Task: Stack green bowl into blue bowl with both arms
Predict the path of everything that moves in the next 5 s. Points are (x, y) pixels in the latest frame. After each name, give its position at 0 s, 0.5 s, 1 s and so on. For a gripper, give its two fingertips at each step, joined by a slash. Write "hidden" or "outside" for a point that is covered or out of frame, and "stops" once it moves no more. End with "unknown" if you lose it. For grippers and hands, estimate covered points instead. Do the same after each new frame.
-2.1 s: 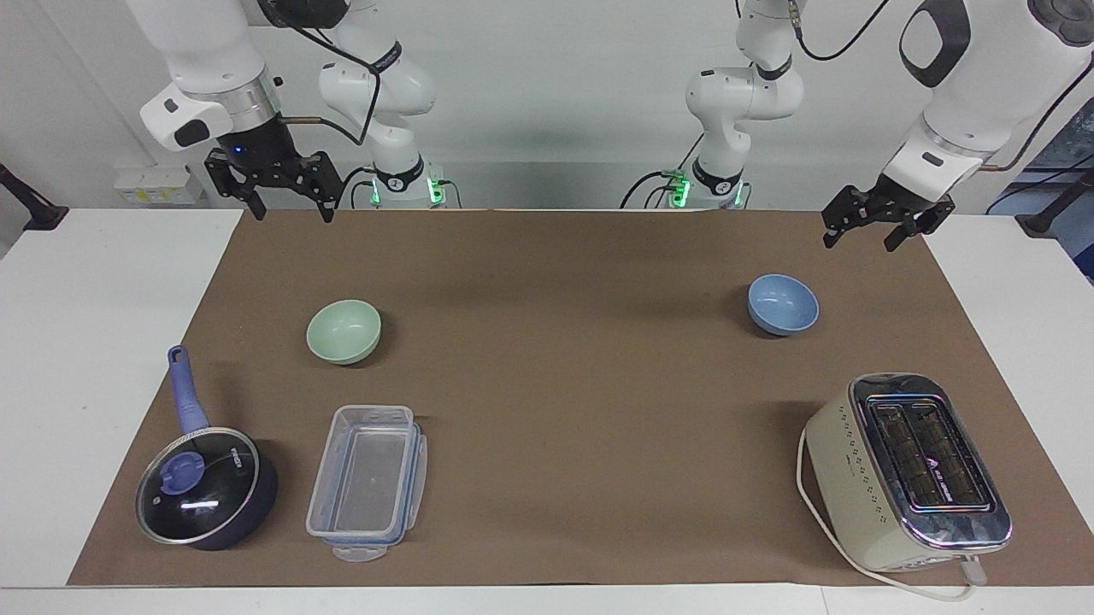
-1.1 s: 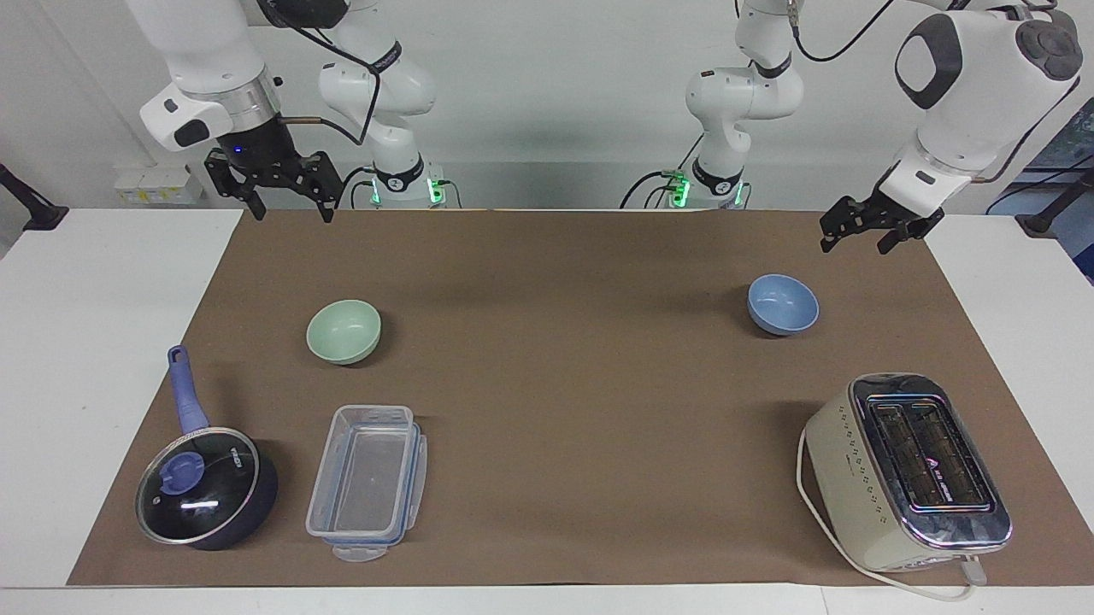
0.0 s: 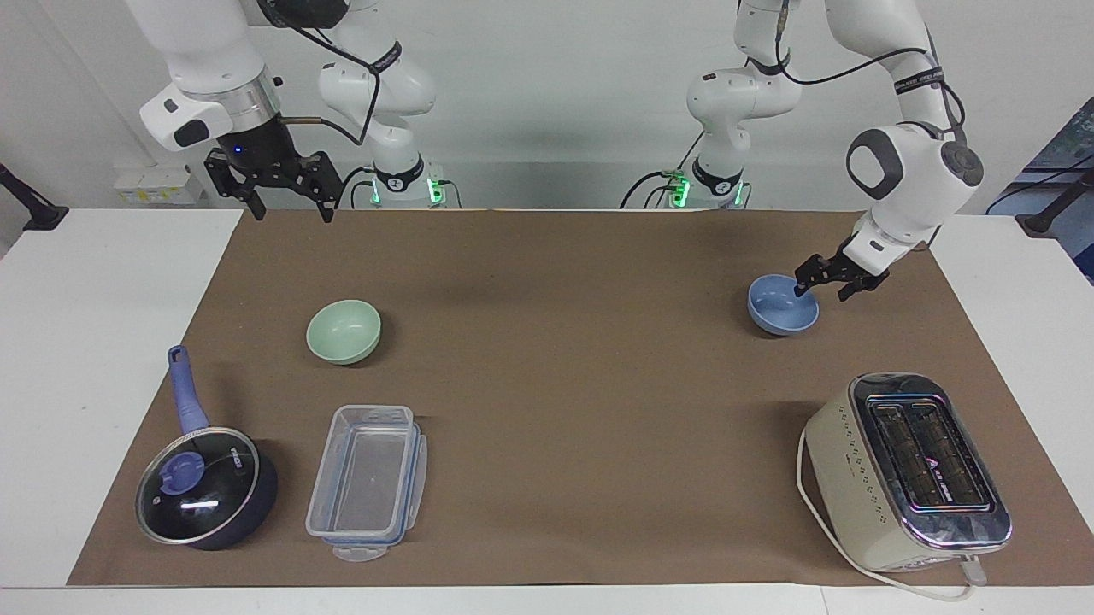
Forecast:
blue bowl: (783, 304) (782, 303) (780, 299) (774, 293) (704, 298) (616, 299) (586, 291) stops
robot's left gripper: (800, 295)/(841, 298) (788, 302)/(808, 304) (807, 304)/(809, 305) (805, 300)/(807, 300) (730, 308)/(732, 309) (636, 305)/(638, 305) (610, 294)/(614, 294) (638, 313)/(675, 313) (729, 319)/(776, 322) (799, 287)/(853, 291) (818, 252)/(877, 255)
robot's right gripper: (263, 214)/(326, 217) (263, 214)/(326, 217) (263, 214)/(326, 217) (263, 214)/(326, 217) (262, 214)/(325, 217) (262, 214)/(325, 217) (262, 214)/(325, 217) (262, 224)/(325, 226) (254, 258)/(314, 261) (276, 308)/(327, 311) (283, 330)/(329, 332)

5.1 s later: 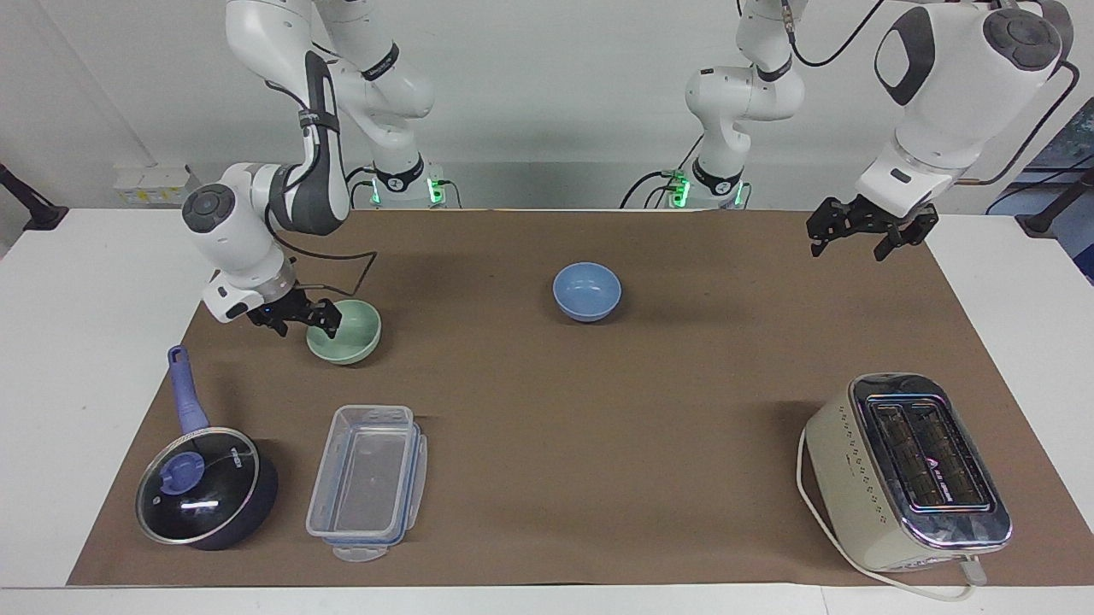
green bowl: (344, 331) (346, 332) (353, 325) (387, 299) (464, 263) (558, 259) (588, 277) (589, 282) stops
robot's right gripper: (286, 333)/(331, 334) (301, 337)/(331, 338) (317, 334)/(319, 334) (344, 296)/(346, 296) (430, 267)/(433, 267) (521, 265)/(524, 264) (552, 281)/(555, 280) (555, 285)/(557, 285) (550, 287)/(563, 286) (519, 283)/(565, 280) (414, 267)/(466, 269)

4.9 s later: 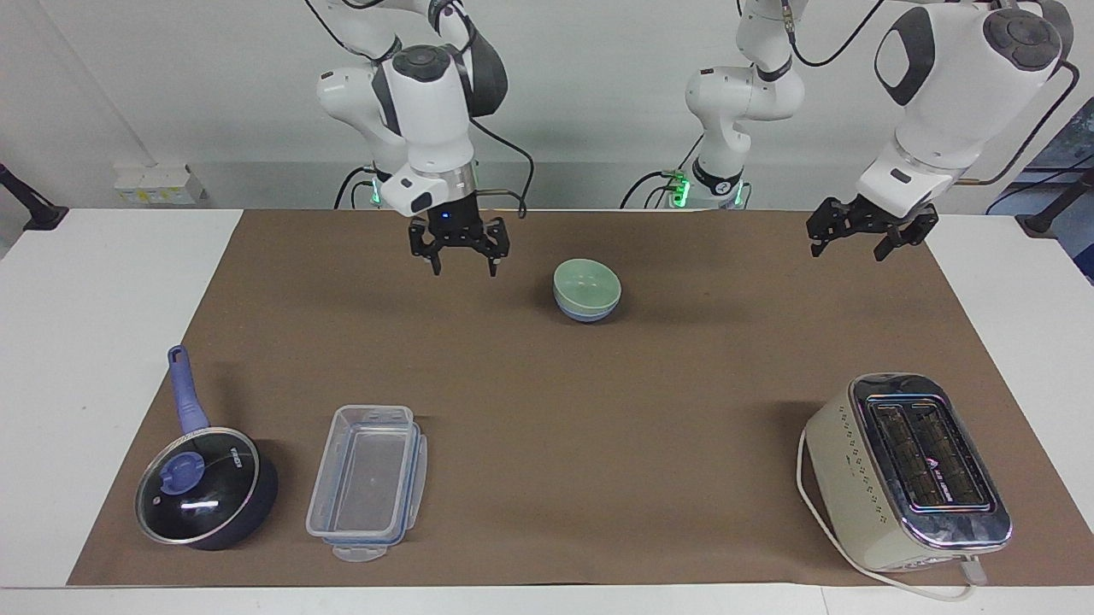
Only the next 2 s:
robot's right gripper: (441, 272)/(492, 273) (308, 251)/(367, 255) (265, 219)/(327, 226) stops

